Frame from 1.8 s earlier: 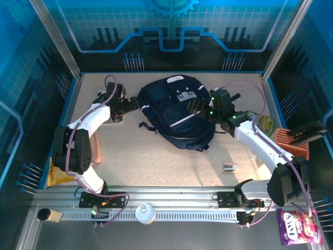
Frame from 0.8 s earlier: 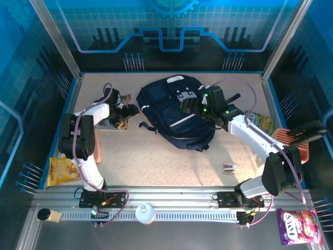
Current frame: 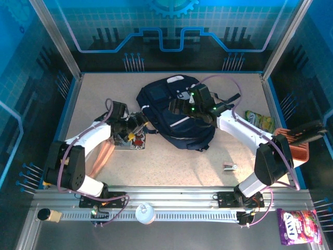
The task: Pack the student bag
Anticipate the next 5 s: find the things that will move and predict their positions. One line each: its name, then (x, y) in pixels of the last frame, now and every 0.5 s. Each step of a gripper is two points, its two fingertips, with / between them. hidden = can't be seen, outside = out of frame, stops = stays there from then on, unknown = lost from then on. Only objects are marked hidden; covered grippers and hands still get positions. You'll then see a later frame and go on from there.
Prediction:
illustrated book: (129, 131) (129, 131) (129, 131) (129, 131) (131, 130) (132, 129) (129, 127) (121, 111) (132, 90) (147, 83) (148, 81)
pink pencil pouch: (97, 155) (94, 157) (89, 159) stops
robot's left gripper: (124, 134)/(136, 121) (105, 146)/(118, 133) (94, 142)/(107, 129) (97, 141)/(109, 130) (104, 141)/(115, 131) (113, 132)/(118, 127) (111, 133)/(112, 133) (99, 118)/(100, 117) (113, 95)/(113, 95) (131, 89)/(131, 88) (132, 86)/(132, 85)
robot's right gripper: (172, 106)/(188, 110) (167, 109)/(183, 112) (139, 123)/(149, 121) (133, 133)/(141, 130) (135, 133)/(143, 130) (136, 131)/(144, 129) (136, 130)/(144, 128) (144, 107)/(156, 106) (169, 105)/(180, 110) (165, 96)/(173, 106) (160, 94)/(164, 105)

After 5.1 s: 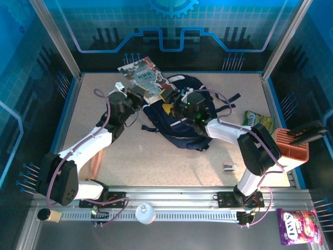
illustrated book: (147, 81) (146, 81) (151, 85) (175, 90) (199, 94) (224, 98) (226, 100) (228, 101) (226, 103) (210, 105) (195, 106)
robot's left gripper: (131, 86)/(131, 85) (131, 86)/(131, 86) (130, 94)/(132, 85) (141, 101)/(153, 92) (173, 108)/(189, 112) (181, 111)/(190, 118) (183, 114)/(185, 116) (181, 99)/(182, 100) (179, 88)/(179, 89) stops
robot's right gripper: (160, 93)/(163, 104) (158, 90)/(158, 96) (160, 93)/(160, 94) (186, 93)/(186, 94) (217, 100)/(217, 101) (227, 105)/(228, 105) (233, 108)/(233, 108) (241, 112)/(241, 112) (231, 111)/(232, 111) (211, 112)/(211, 112) (200, 110)/(200, 111)

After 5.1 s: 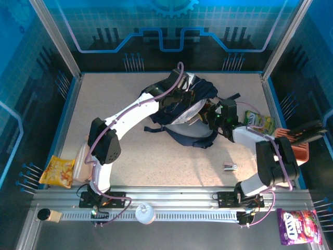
navy backpack: (182, 109) (182, 109) (182, 109) (182, 109) (182, 109) (182, 109) (181, 109) (180, 110) (180, 110) (172, 106) (162, 102)
robot's left gripper: (181, 90)/(182, 90) (180, 90)/(181, 90) (179, 89)/(179, 89) (178, 89)/(179, 89) (178, 90)/(179, 90) (179, 91)/(179, 91) (170, 99)/(180, 97) (133, 116)/(141, 108) (140, 118)/(145, 113) (140, 113)/(140, 113) (129, 114)/(129, 113)
robot's right gripper: (198, 112)/(198, 113) (188, 106)/(188, 106) (189, 107)/(192, 113) (191, 114)/(193, 118) (189, 111)/(191, 114) (211, 109)/(215, 116) (220, 105)/(230, 114) (207, 109)/(219, 117) (199, 112)/(210, 120) (190, 114)/(199, 120) (181, 99)/(191, 103)

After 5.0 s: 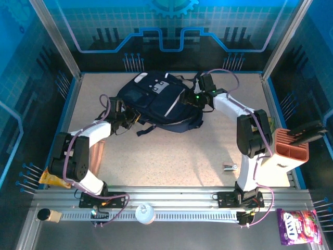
navy backpack: (162, 102) (164, 101) (168, 100) (168, 100) (168, 100) (169, 100) (168, 100) (168, 100) (168, 99) (167, 98) (161, 99)
robot's left gripper: (129, 114)/(129, 113) (135, 112)/(135, 112) (141, 112)/(141, 111) (141, 112)/(141, 112) (142, 112)/(142, 111) (142, 112)/(142, 111) (141, 112)/(141, 112) (140, 112)/(141, 111) (139, 112)/(140, 111) (138, 110)/(138, 110) (119, 111)/(122, 105)
robot's right gripper: (181, 99)/(191, 103) (180, 111)/(191, 111) (162, 131)/(169, 130) (162, 125)/(167, 124) (164, 123)/(169, 122) (174, 125)/(175, 124) (181, 124)/(185, 124) (179, 125)/(184, 123) (190, 125)/(191, 124) (198, 122)/(198, 122) (171, 128)/(171, 128)

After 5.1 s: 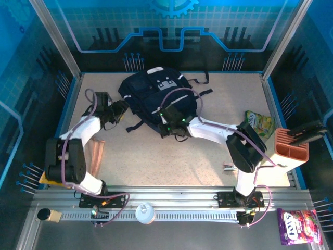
navy backpack: (159, 99) (155, 101) (155, 101) (156, 101) (159, 102) (164, 103) stops
robot's left gripper: (113, 115)/(117, 107) (120, 126)/(124, 115) (129, 123)/(131, 118) (131, 122)/(131, 121) (133, 118)/(133, 118) (127, 113)/(129, 110) (115, 122)/(123, 113) (125, 130)/(135, 122) (129, 127)/(132, 125) (128, 126)/(130, 125) (125, 126)/(126, 124)
robot's right gripper: (163, 129)/(163, 129) (148, 129)/(148, 129) (147, 129)/(147, 129) (162, 130)/(162, 130) (186, 127)/(186, 127) (169, 137)/(169, 137) (155, 134)/(155, 134) (155, 134)/(155, 134) (159, 137)/(159, 137) (174, 133)/(174, 133) (189, 123)/(190, 123)

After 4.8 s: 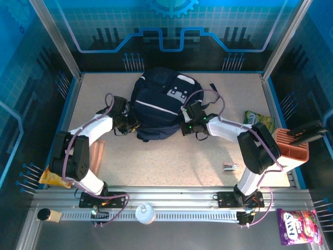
navy backpack: (165, 103) (164, 103) (165, 105) (165, 106) (165, 106) (165, 105) (163, 106) (162, 107) stops
robot's left gripper: (125, 126)/(127, 124) (126, 127)/(127, 126) (124, 128)/(134, 123) (142, 109)/(158, 115) (149, 110)/(158, 123) (151, 110)/(156, 119) (154, 110)/(155, 112) (151, 111)/(152, 113) stops
robot's right gripper: (184, 128)/(184, 127) (192, 120)/(195, 120) (195, 112)/(207, 113) (196, 111)/(208, 114) (200, 110)/(215, 115) (201, 109)/(216, 115) (192, 108)/(200, 112) (184, 96)/(190, 99) (181, 98)/(187, 101) (182, 104)/(185, 105) (184, 106)/(184, 106)

